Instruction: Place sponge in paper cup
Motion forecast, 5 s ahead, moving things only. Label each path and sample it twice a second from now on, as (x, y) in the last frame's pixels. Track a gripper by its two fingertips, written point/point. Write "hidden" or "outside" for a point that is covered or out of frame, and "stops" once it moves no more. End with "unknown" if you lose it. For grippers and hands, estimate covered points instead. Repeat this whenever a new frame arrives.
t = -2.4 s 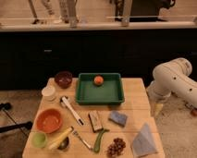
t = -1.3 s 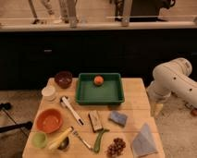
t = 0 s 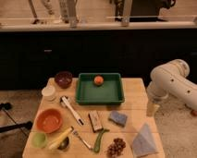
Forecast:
robot's right gripper: (148, 115)/(147, 93) (143, 115)/(147, 94) (141, 116)/(146, 95) (139, 115)/(144, 95) (132, 122)/(138, 102) (123, 127)/(129, 108) (123, 127)/(129, 108) (123, 126)/(129, 107) (121, 126)/(126, 107) (119, 127)/(124, 108) (119, 127)/(124, 109)

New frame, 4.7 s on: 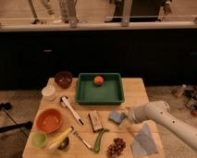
blue sponge: (118, 118) (118, 118) (118, 117) (118, 115) (114, 112) (106, 108) (100, 105) (99, 104) (93, 99) (87, 93) (79, 93)
robot's right gripper: (119, 127)/(124, 108) (119, 127)/(124, 109) (119, 121)/(121, 113) (121, 116)/(122, 115) (119, 113)/(119, 112) (109, 109)/(109, 107) (104, 105)/(104, 104) (104, 105)/(104, 104) (98, 98)/(98, 97) (91, 93)/(91, 92) (83, 93)/(83, 92)

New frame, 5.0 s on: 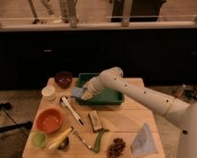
blue sponge: (79, 93) (74, 91) (69, 90) (63, 89) (58, 88) (53, 87) (49, 86) (46, 87) stops
robot's right gripper: (83, 93)/(83, 92) (80, 93)/(80, 92) (80, 93)/(80, 91) (69, 89)/(69, 88) (62, 87)/(62, 86) (58, 86)/(58, 85) (53, 86)/(53, 85) (51, 87)/(51, 86) (51, 87)/(51, 86) (50, 87)/(50, 86) (50, 92)/(51, 82)

